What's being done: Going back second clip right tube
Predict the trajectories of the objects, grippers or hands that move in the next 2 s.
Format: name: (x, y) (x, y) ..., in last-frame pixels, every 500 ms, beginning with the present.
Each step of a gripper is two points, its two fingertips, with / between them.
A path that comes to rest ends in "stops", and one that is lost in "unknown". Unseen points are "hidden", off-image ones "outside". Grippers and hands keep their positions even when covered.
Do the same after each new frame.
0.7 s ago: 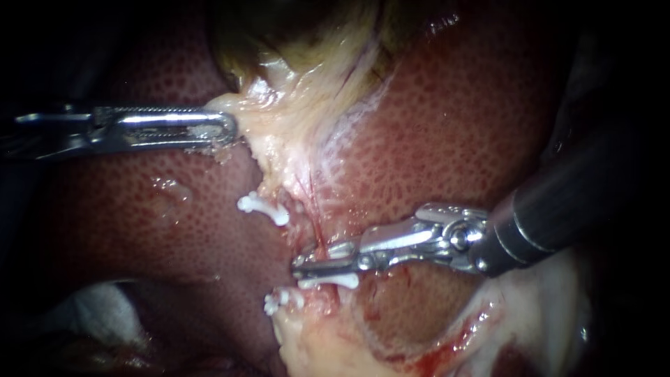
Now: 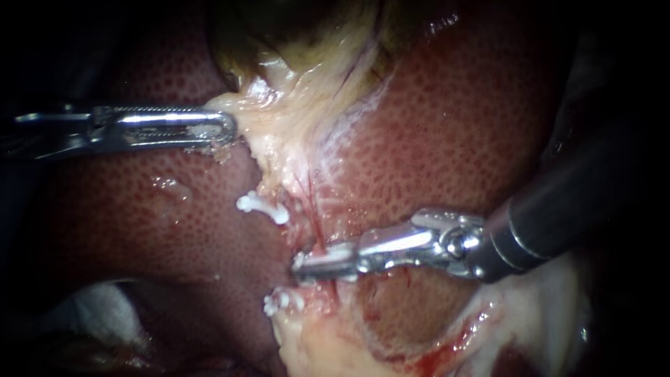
left gripper: (234, 121)/(234, 134) (234, 121)/(234, 134) (233, 121)/(233, 133) (244, 129)/(244, 141) (269, 146)/(268, 158)
right gripper: (295, 265)/(291, 274) (322, 234)/(305, 273) (374, 198)/(368, 249) (407, 177)/(408, 234) (410, 176)/(410, 232)

